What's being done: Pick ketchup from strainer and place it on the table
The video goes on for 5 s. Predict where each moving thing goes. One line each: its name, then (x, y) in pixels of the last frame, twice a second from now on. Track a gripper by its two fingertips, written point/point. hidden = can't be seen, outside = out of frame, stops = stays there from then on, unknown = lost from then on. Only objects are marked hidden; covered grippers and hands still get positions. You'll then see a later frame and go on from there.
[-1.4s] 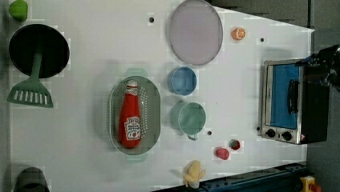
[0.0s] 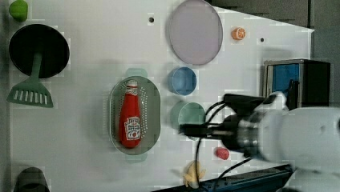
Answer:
red ketchup bottle: (130, 115) (130, 115) (130, 115) (130, 115) (131, 114) (130, 114) (143, 113) (176, 87) (223, 67) (273, 51) (262, 61)
black robot gripper: (180, 129)/(205, 130) (147, 129)/(168, 132) (126, 131)/(144, 133) (121, 130)/(141, 131) (120, 126)/(139, 127) (119, 126)/(138, 127) (130, 126)/(151, 128) (160, 99)/(184, 102) (210, 76)/(232, 80) (264, 55)/(282, 60) (253, 64)/(270, 69)

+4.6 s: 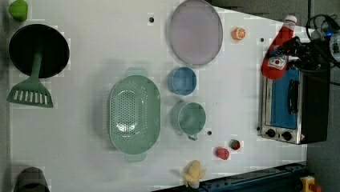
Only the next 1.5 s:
red ketchup bottle: (279, 49) (259, 62) (240, 75) (226, 85)
black robot gripper: (270, 53)/(288, 57) (251, 66)/(268, 70) (232, 79)/(247, 83) (220, 87)/(236, 95)

